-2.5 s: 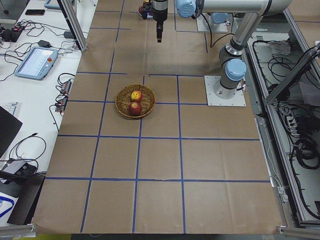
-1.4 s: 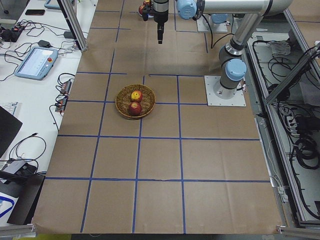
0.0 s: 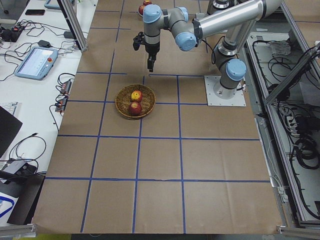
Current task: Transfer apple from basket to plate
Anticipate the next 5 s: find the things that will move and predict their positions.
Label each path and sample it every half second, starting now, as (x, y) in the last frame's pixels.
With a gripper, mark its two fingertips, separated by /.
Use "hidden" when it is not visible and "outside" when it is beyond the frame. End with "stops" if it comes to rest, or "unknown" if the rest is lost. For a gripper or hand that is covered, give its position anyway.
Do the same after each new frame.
red-yellow apple: (137, 96) (137, 96) (137, 96) (137, 96) (137, 96) (137, 96) (136, 89) (135, 80) (136, 65) (137, 51) (139, 46)
robot's left gripper: (152, 72)/(154, 61) (145, 84)/(148, 73) (136, 99)/(140, 88) (138, 101)/(141, 90) (137, 100)/(140, 89) (136, 102)/(139, 91) (135, 98)/(137, 91) (134, 83)/(136, 77) (134, 63)/(135, 57) (137, 50)/(137, 46) (139, 48)/(139, 43)

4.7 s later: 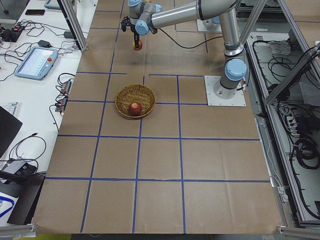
robot's left gripper: (138, 48)/(138, 43) (140, 49)/(140, 45) (141, 50)/(141, 46) (140, 48)/(140, 41) (137, 43)/(138, 34) (138, 42)/(139, 33) (145, 39)/(146, 29) (151, 35)/(151, 25) (153, 34)/(153, 24) stops
robot's right gripper: outside outside outside outside outside outside (146, 6)/outside (143, 21)/(145, 14) (140, 38)/(142, 31) (139, 48)/(141, 40) (139, 51)/(141, 44)

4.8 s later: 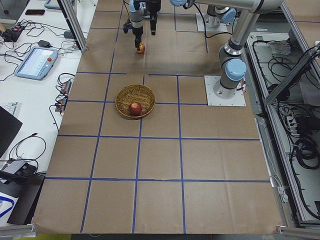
red-yellow apple: (141, 49) (140, 44) (139, 40) (138, 35) (140, 22) (144, 8) (145, 5) stops
robot's right gripper: (139, 51)/(141, 43) (139, 52)/(141, 45) (138, 48)/(139, 43) (136, 30)/(138, 26) (138, 11)/(138, 7) (144, 0)/outside (147, 0)/outside (147, 2)/outside (147, 2)/outside outside outside

